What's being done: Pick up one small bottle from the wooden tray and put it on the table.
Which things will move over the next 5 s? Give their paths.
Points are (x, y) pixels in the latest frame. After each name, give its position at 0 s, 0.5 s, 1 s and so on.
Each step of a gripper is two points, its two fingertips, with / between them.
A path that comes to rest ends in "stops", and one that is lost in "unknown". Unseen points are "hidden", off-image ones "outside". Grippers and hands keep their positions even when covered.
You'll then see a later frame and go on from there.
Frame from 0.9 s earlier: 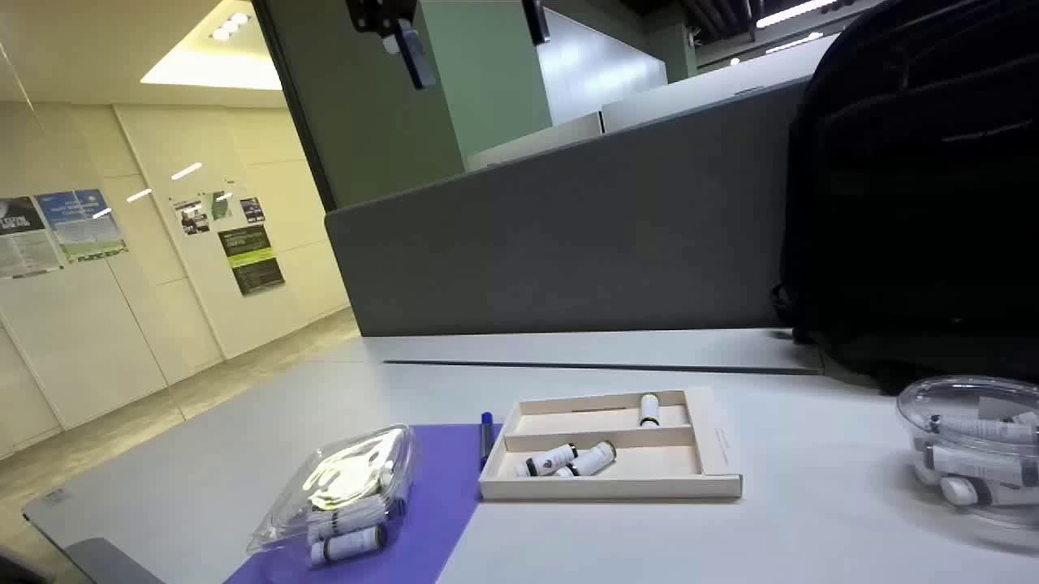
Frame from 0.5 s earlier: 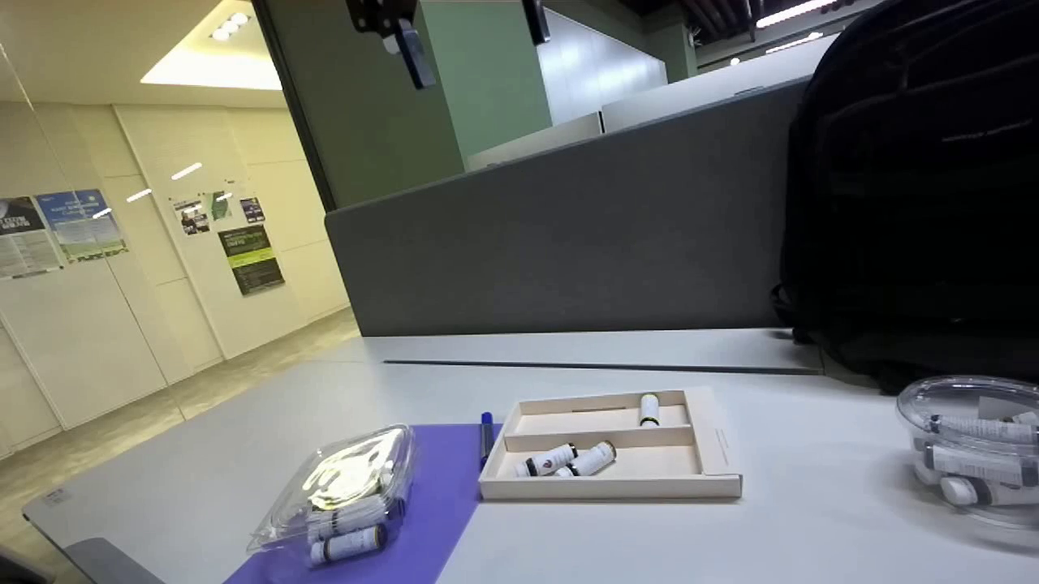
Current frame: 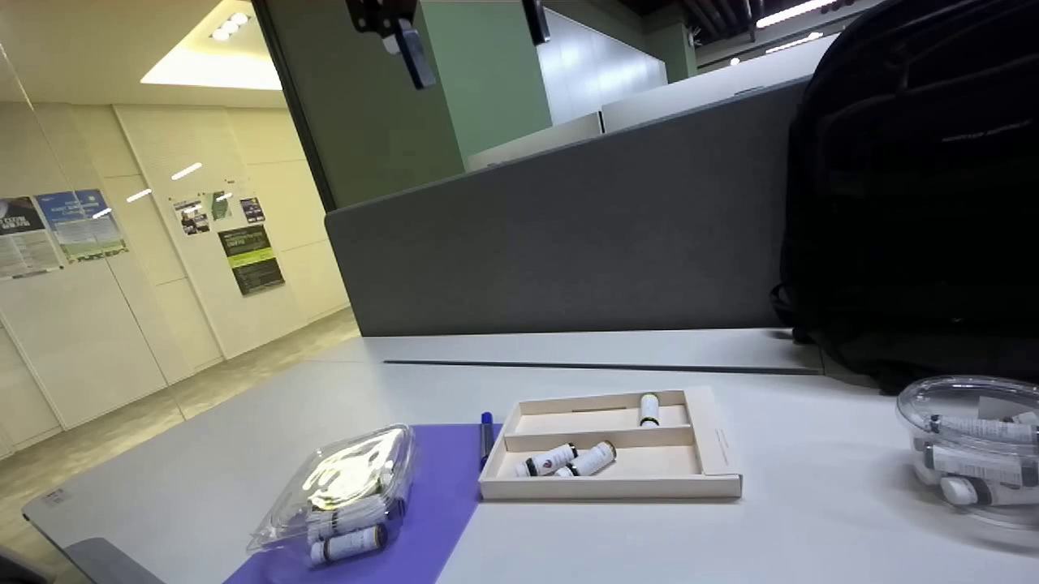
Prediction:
gripper: (542, 41)/(434, 83) (557, 87)/(463, 127) (517, 255)/(441, 275) (544, 348)/(470, 361) (576, 391)/(502, 397) (581, 393)/(508, 399) (604, 433)/(536, 431) (639, 454)/(573, 447) (647, 458)/(589, 452) (625, 461)/(601, 457) (612, 452)/(592, 448)

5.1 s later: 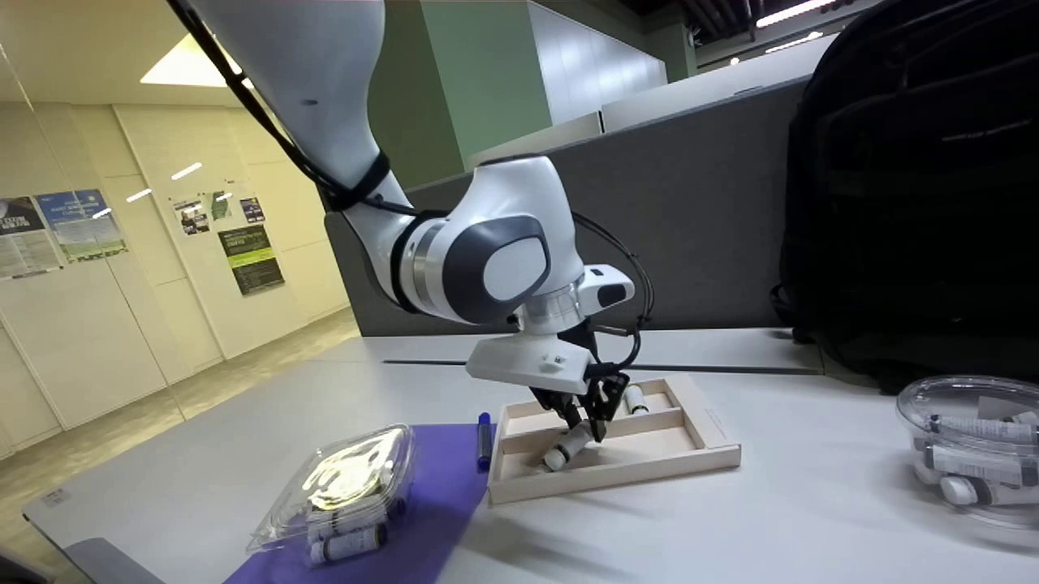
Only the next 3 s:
small white bottle with brown band: (568, 444) (536, 396) (557, 445) (582, 500) (603, 547) (596, 540) (589, 532)
gripper: (602, 439)/(582, 434) (564, 386)/(545, 383) (615, 410)/(592, 404) (660, 517)/(635, 502) (643, 533)/(620, 517) (628, 518)/(584, 487) (628, 472)/(567, 436)

